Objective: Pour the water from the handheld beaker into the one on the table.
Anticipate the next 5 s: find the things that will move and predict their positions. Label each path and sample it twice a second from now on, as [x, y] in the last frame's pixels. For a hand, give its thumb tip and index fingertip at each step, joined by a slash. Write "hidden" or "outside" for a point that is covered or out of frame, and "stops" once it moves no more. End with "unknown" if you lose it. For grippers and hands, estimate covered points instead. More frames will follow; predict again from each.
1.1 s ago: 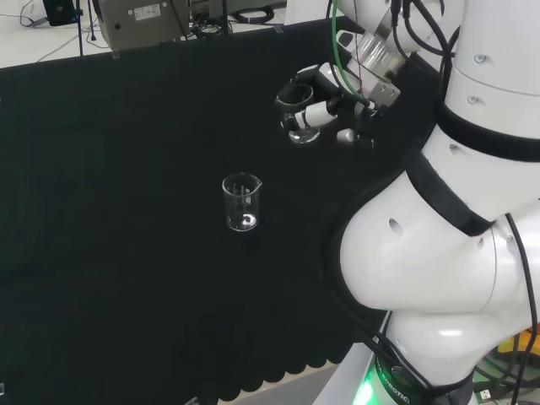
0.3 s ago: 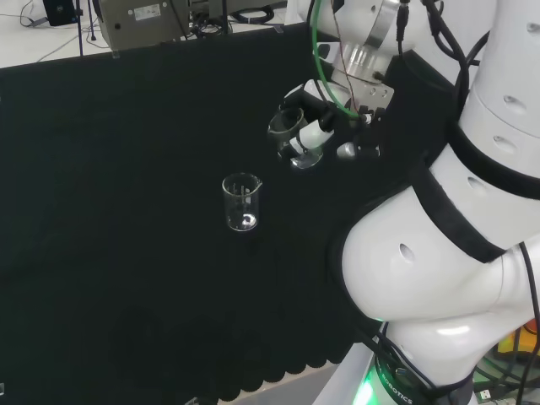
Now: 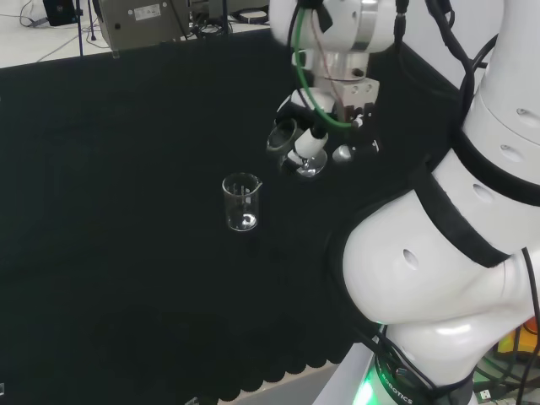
clear glass beaker: [296, 149] [280, 159] [277, 162] [273, 160] [262, 154] [250, 133] [273, 156] [282, 164] [275, 164] [270, 160] [265, 158]
black and white robot hand: [285, 166]/[279, 125] [273, 180]/[260, 138] [272, 182]/[256, 140] [268, 182]/[251, 140] [256, 178]/[240, 134] [242, 159]/[227, 115] [266, 176]/[254, 138] [273, 185]/[262, 145] [267, 186]/[256, 146] [262, 184]/[251, 143] [260, 183]/[246, 142]

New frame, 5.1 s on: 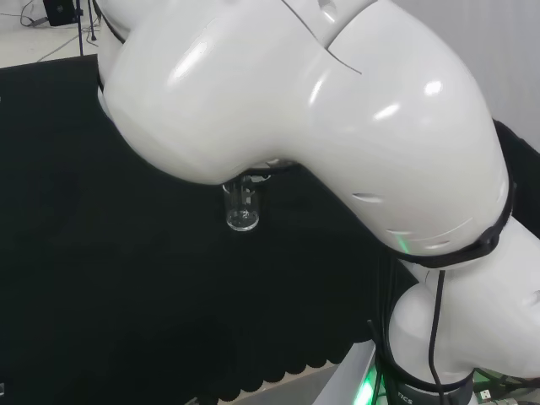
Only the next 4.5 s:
clear glass beaker: [264, 158] hidden hidden hidden hidden hidden hidden [270, 150] [268, 135] [270, 123]
black and white robot hand: [259, 183]/[246, 142] [257, 182]/[244, 141] [255, 181]/[242, 141] [254, 181]/[240, 141] [254, 179]/[240, 139] [257, 175]/[243, 136] [261, 172]/[249, 133] [265, 166]/[255, 129] [262, 150]/[255, 112] [262, 139]/[256, 98]

